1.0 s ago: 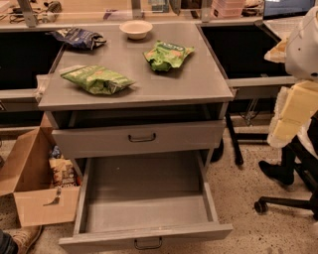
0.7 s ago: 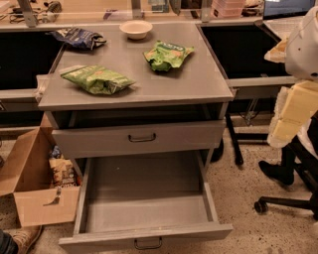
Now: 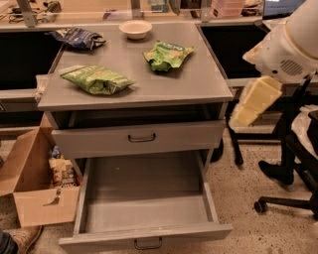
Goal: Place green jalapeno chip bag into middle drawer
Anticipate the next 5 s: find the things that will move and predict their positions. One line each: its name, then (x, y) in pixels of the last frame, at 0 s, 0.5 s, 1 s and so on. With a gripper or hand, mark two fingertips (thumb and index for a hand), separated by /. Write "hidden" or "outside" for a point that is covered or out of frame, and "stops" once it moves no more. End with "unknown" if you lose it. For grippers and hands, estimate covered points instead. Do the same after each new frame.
robot gripper with yellow fingers: (235, 126)/(243, 58) (201, 112)/(218, 58) (199, 112)/(216, 60) (178, 106)/(198, 58) (145, 93)/(164, 54) (121, 90)/(142, 50) (103, 90)/(124, 52) (95, 94)/(114, 60) (95, 96)/(111, 66) (100, 92)/(106, 76) (103, 88)/(106, 78)

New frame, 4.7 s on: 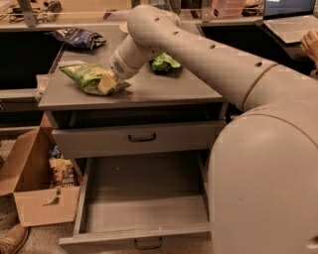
green jalapeno chip bag: (93, 78) (94, 75) (91, 82) (84, 94) (77, 106) (94, 150) (107, 171) (115, 180) (122, 184) (129, 186) (133, 186)
robot gripper with yellow fingers: (101, 90)/(105, 79) (103, 87)/(107, 78) (101, 93)/(105, 84) (96, 105)/(101, 95) (92, 117)/(97, 107) (110, 160)/(114, 149) (122, 180)/(125, 170) (129, 189)/(132, 180) (133, 194)/(136, 185) (138, 196)/(141, 188) (141, 195)/(143, 188)
human hand: (301, 42)/(306, 34) (301, 42)/(306, 34) (302, 42)/(306, 34) (302, 42)/(306, 34) (302, 42)/(306, 34) (302, 42)/(306, 34) (301, 42)/(305, 34) (300, 40)/(305, 32) (296, 34)/(303, 27) (295, 30)/(302, 23) (295, 30)/(301, 25)

